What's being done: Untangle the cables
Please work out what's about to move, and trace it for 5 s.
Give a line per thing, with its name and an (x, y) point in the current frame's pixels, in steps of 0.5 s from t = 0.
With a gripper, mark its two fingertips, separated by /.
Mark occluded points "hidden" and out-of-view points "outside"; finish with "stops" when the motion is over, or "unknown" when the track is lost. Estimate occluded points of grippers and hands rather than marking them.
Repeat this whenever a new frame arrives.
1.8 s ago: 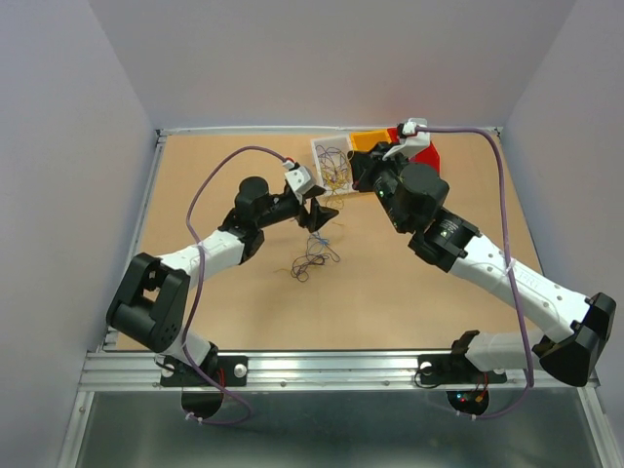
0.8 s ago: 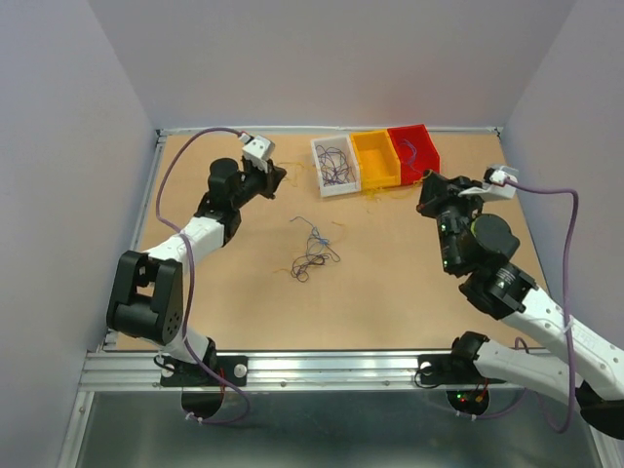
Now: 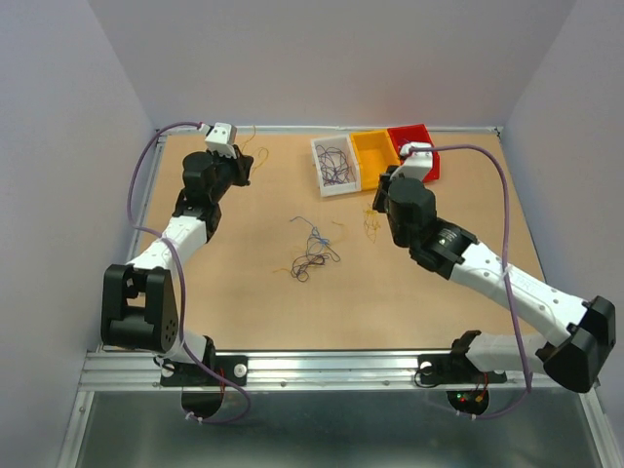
short yellow cable: (255, 152) (260, 155) (279, 162) (309, 185) (327, 207) (327, 224) stops
long yellow cable: (371, 222) (377, 179) (351, 219) (338, 259) (331, 281) stops
robot's left gripper: (251, 158)/(251, 158) (256, 160)/(256, 160) (275, 165)/(275, 165) (316, 189)/(316, 189) (325, 198)/(325, 198) (322, 225)/(322, 225) (321, 227)/(321, 227) (322, 224)/(322, 224) (322, 223)/(322, 223) (322, 226)/(322, 226) (322, 230)/(322, 230)
robot's right gripper: (384, 177)/(384, 177) (388, 135)/(388, 135) (363, 192)/(363, 192) (337, 220)/(362, 210) (335, 201)/(359, 178) (330, 205)/(343, 180) (326, 218)/(332, 200) (326, 223)/(326, 223) (325, 234)/(327, 227) (323, 240)/(330, 219) (322, 240)/(328, 223)

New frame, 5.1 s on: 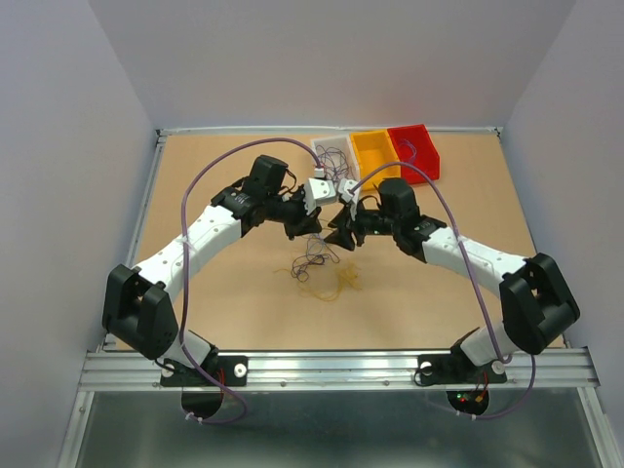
short yellow cable: (327, 224) (328, 217) (363, 162) (371, 139) (374, 153) (376, 162) stops
long yellow cable: (331, 281) (331, 281) (331, 281) (331, 281) (331, 281) (331, 281) (331, 281) (331, 281) (331, 281) (333, 281) (338, 262)
robot's left gripper: (322, 230)/(322, 230) (310, 206)/(317, 222) (272, 173)/(289, 189) (270, 171)/(288, 187) (267, 169)/(286, 185) (267, 168)/(286, 184) (273, 171)/(292, 188) (278, 175)/(297, 192) stops
robot's right gripper: (322, 239)/(325, 228) (327, 226)/(327, 226) (364, 164)/(364, 164) (375, 131)/(375, 131) (372, 164)/(372, 164) (369, 168)/(376, 167) (362, 159)/(386, 157) (332, 230)/(351, 224) (339, 252)/(360, 244) (345, 275)/(360, 269) (353, 257)/(353, 257)

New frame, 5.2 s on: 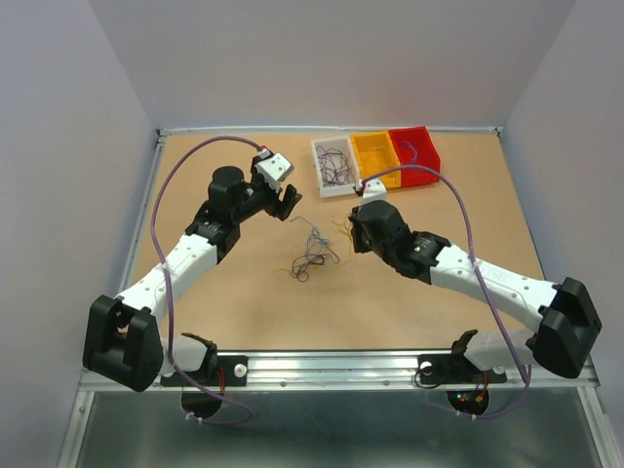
long yellow cable: (342, 241) (343, 212) (358, 190) (381, 158) (374, 163) (371, 166) (371, 167) hidden (371, 167) stops
thin yellow cable: (314, 250) (314, 250) (314, 250) (314, 250) (314, 250) (314, 250) (314, 250) (314, 250) (314, 250) (314, 250) (325, 239)
robot's left gripper: (283, 177)/(302, 195) (293, 189)/(309, 212) (291, 187)/(307, 209) (287, 183)/(305, 204) stops
robot's right gripper: (354, 227)/(354, 227) (356, 189)/(356, 189) (383, 158)/(383, 158) (407, 130)/(407, 130) (386, 151)/(386, 151) (369, 159)/(370, 159) (369, 144)/(386, 144) (345, 196)/(366, 191) (340, 224)/(355, 223) (341, 231)/(342, 230) (341, 206)/(341, 206)

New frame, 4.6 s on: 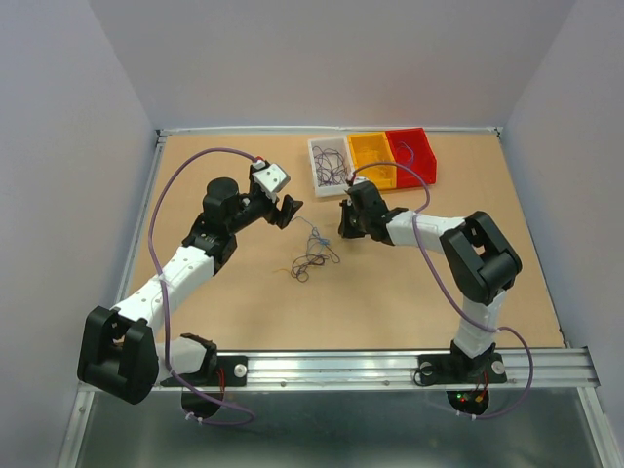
thin yellow cable: (314, 250) (327, 237) (338, 205) (348, 159) (363, 116) (386, 112) (380, 138) (375, 159) (373, 165) (373, 166) hidden
blue cable: (315, 236) (319, 230) (322, 226) stops
dark purple cable: (314, 261) (326, 256) (336, 256) (343, 261) (350, 265) stops
robot's left gripper: (284, 182)/(303, 202) (285, 183)/(304, 205) (290, 189)/(306, 215) (293, 186)/(309, 212) (288, 186)/(306, 210) (287, 185)/(305, 209) (287, 185)/(305, 209) (287, 185)/(304, 209) (288, 187)/(305, 211) stops
robot's right gripper: (341, 230)/(341, 230) (341, 201)/(341, 201) (351, 162)/(351, 162) (363, 118)/(363, 118) (372, 96)/(372, 96) (397, 84)/(397, 84) (388, 101)/(388, 101) (374, 147)/(374, 147) (369, 166)/(369, 166) (361, 150)/(383, 152) (335, 192)/(363, 187)

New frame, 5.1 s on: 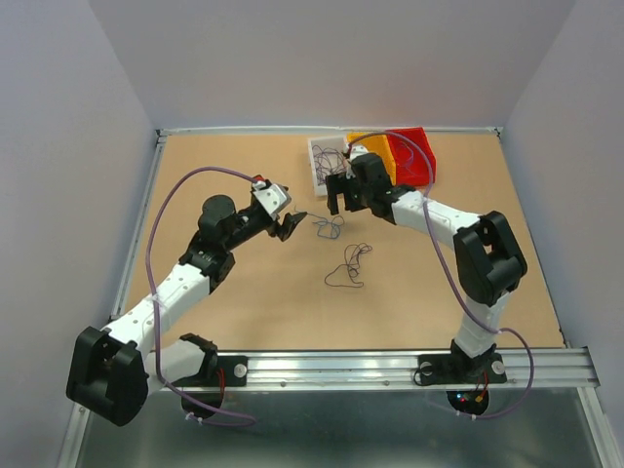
blue cable: (326, 224) (326, 224) (326, 221) (343, 208) (404, 168) (409, 149) (410, 158) (410, 162) (409, 164) (409, 174) (409, 180)
red bin: (410, 157) (410, 157) (410, 157) (410, 157) (410, 157) (410, 157) (410, 157) (410, 157) (410, 157) (411, 169) (411, 176)
robot's left gripper: (288, 189)/(307, 212) (275, 180)/(296, 201) (275, 180)/(296, 201) (275, 180)/(296, 201) (275, 180)/(296, 201) (276, 180)/(297, 201) (276, 180)/(297, 202) (277, 180)/(297, 202) (278, 181)/(298, 202) (278, 181)/(298, 203) (283, 184)/(302, 206)
robot's right gripper: (330, 203)/(358, 196) (316, 230)/(341, 220) (324, 223)/(327, 222) (344, 207)/(344, 207) (407, 160)/(407, 160) (418, 132)/(418, 132) (415, 160)/(415, 160) (409, 160)/(409, 160) (407, 160)/(407, 160) (409, 175)/(414, 177) (399, 164)/(424, 171)

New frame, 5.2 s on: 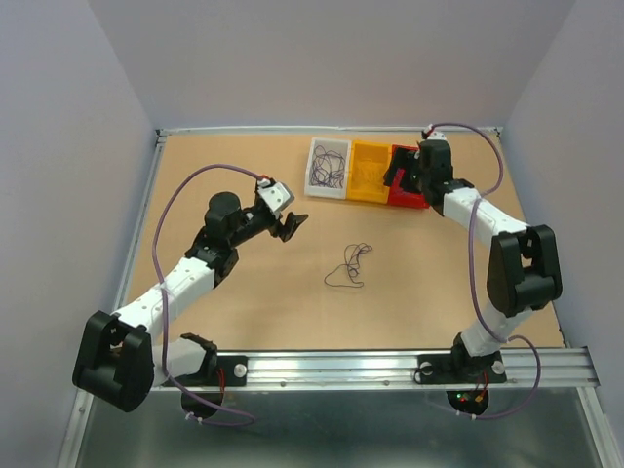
dark purple cable: (350, 265) (350, 265) (349, 265) (345, 241) (334, 189) (323, 138) (319, 118) (324, 146) (326, 162) (326, 164) (325, 167)
robot's left gripper: (291, 192)/(308, 215) (311, 209)/(324, 233) (342, 242)/(349, 268) (351, 256)/(351, 256) (325, 205)/(325, 205) (322, 143)/(322, 143) (318, 77)/(318, 77) (325, 117)/(325, 117) (328, 146)/(328, 146) (329, 176)/(336, 180) (313, 139)/(332, 153)
robot's right gripper: (388, 177)/(416, 183) (392, 218)/(420, 223) (400, 228)/(428, 234) stops

